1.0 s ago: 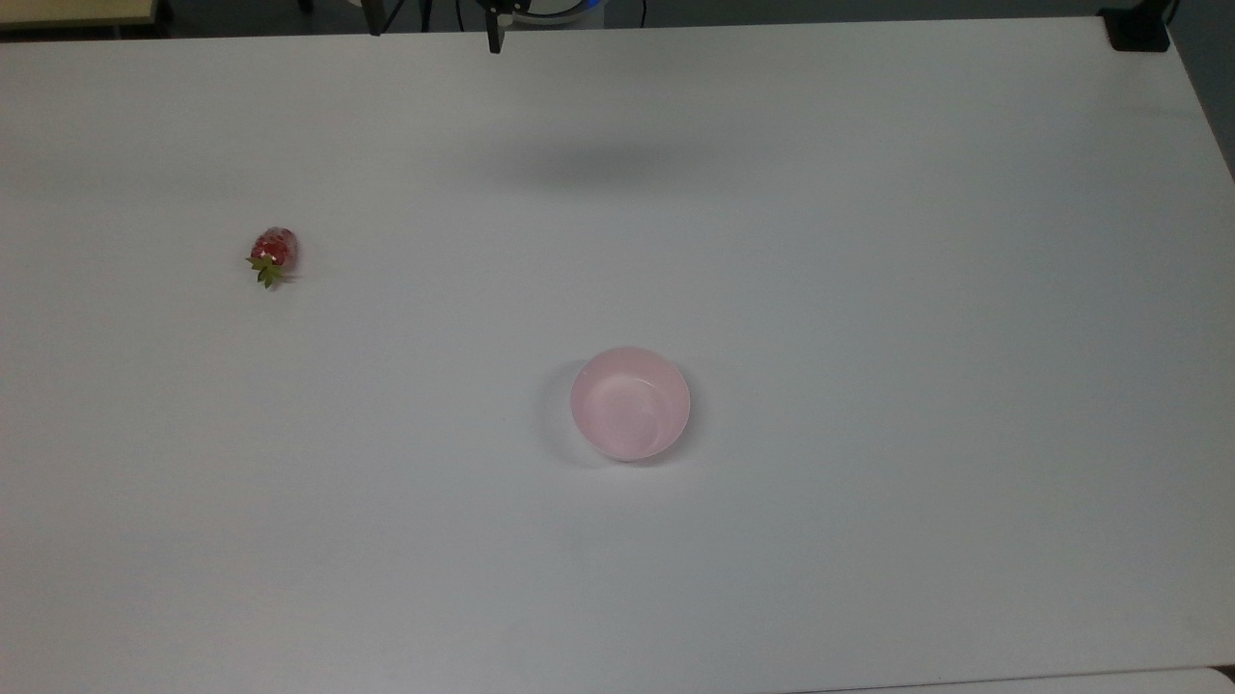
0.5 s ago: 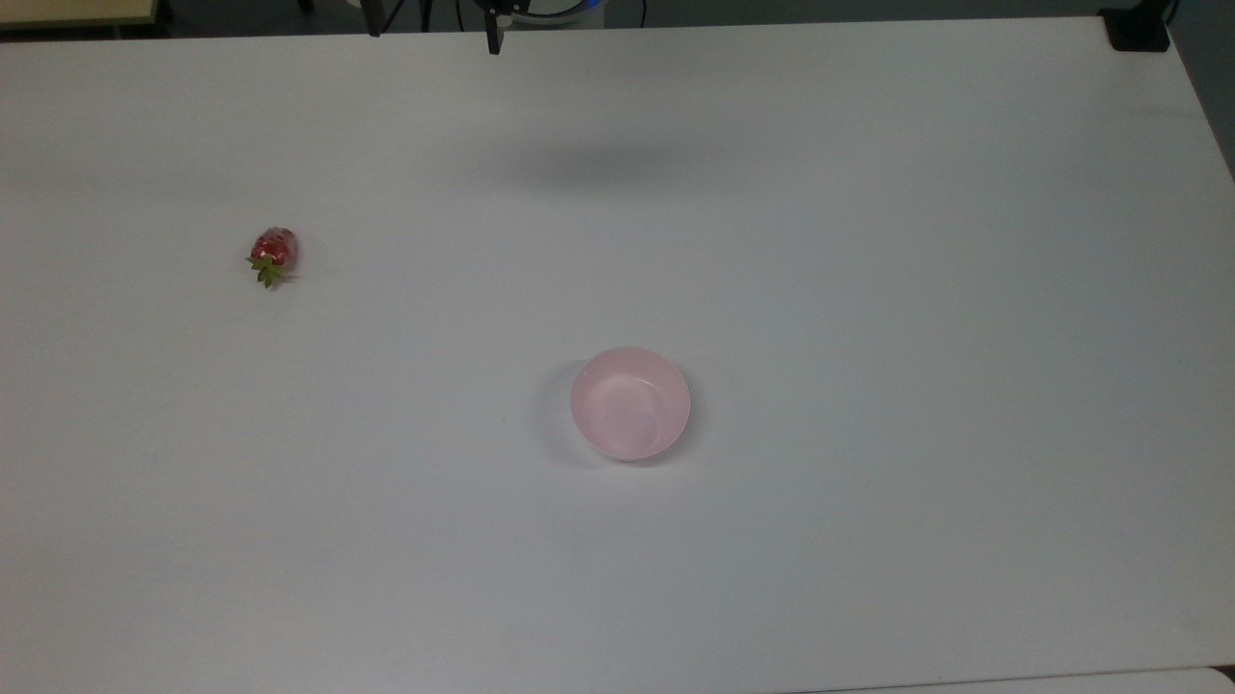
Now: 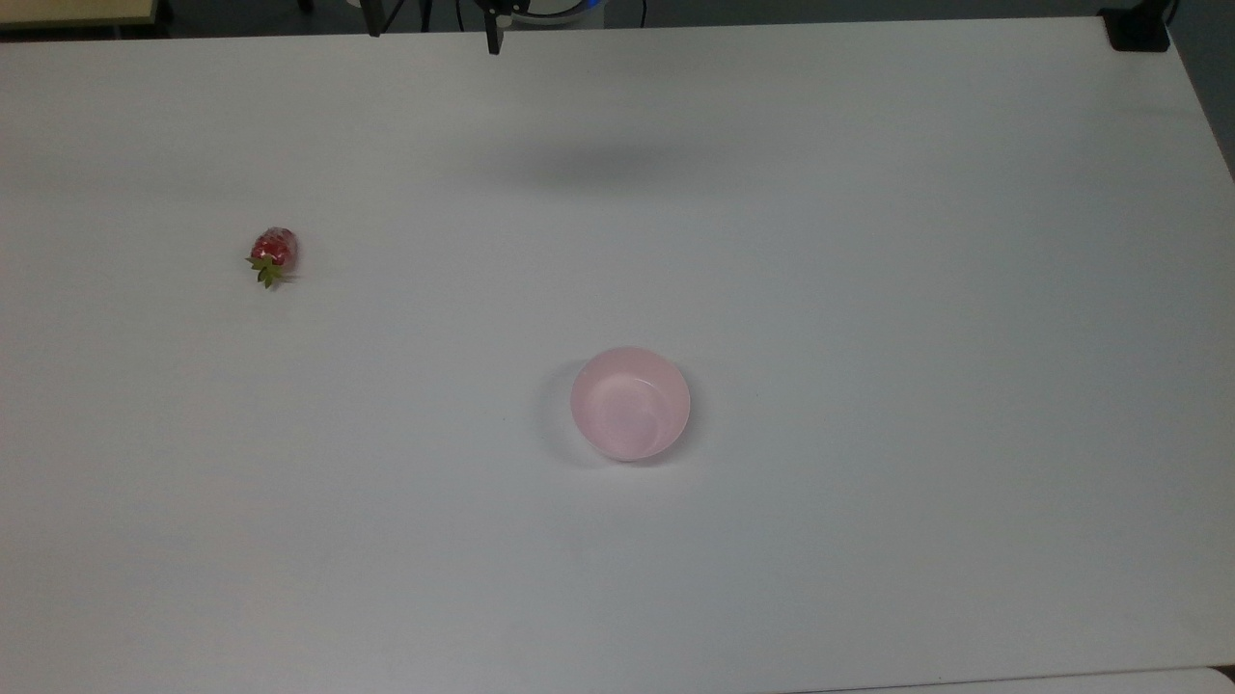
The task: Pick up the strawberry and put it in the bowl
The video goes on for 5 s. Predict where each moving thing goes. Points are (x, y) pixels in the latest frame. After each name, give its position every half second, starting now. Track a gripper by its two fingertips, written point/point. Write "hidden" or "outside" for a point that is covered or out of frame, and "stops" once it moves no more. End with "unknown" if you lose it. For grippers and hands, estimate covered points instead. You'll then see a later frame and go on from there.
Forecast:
red strawberry: (274, 254) (274, 254) (274, 254) (274, 254) (274, 254) (275, 257) (276, 261) (302, 287) (433, 325) (547, 352) (582, 381)
gripper: (382, 29)/(490, 44) (371, 32)/(481, 42) (281, 37)/(389, 51) (200, 123)/(298, 135) (238, 209)/(321, 220) (224, 233)/(302, 248) (260, 254)/(308, 263) (283, 277)/(318, 284) (414, 328)/(452, 337) (546, 352)/(584, 362) (579, 378)/(615, 390)

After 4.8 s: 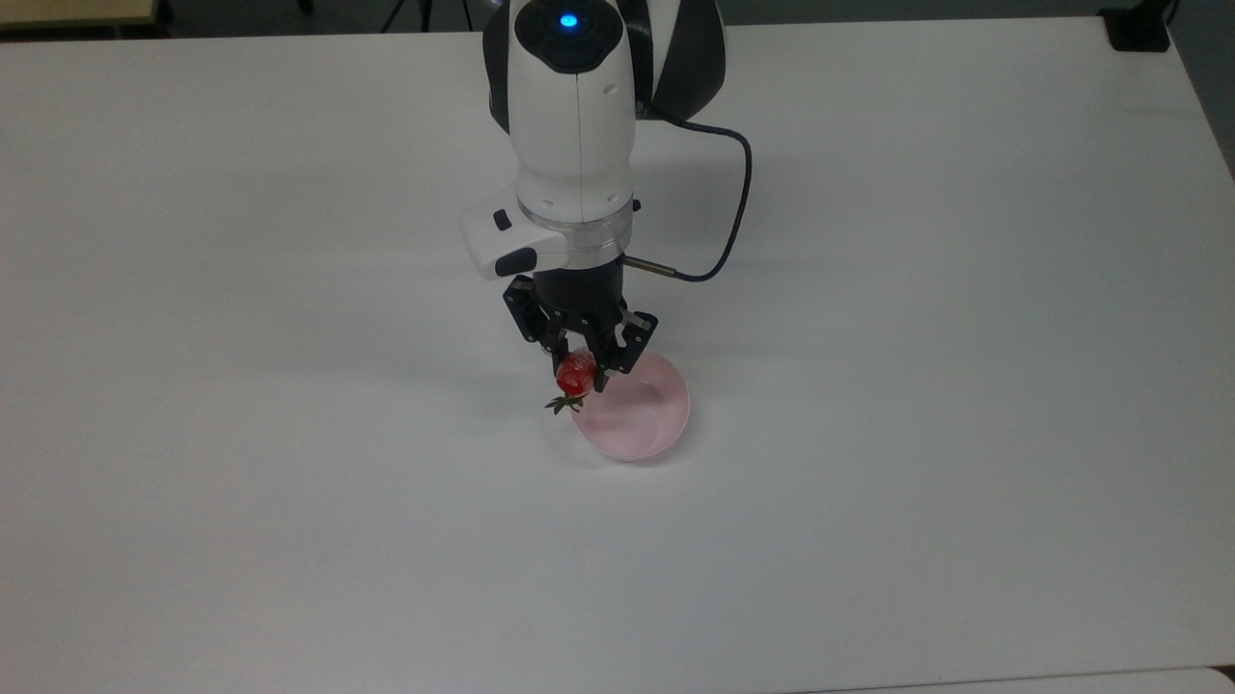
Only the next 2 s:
red strawberry: (573, 378) (603, 389) (626, 399) (636, 411) (639, 414)
gripper: (566, 374)/(602, 387) (606, 379)/(663, 397) (551, 348)/(638, 381) (493, 183)/(582, 227) (388, 40)/(491, 71)

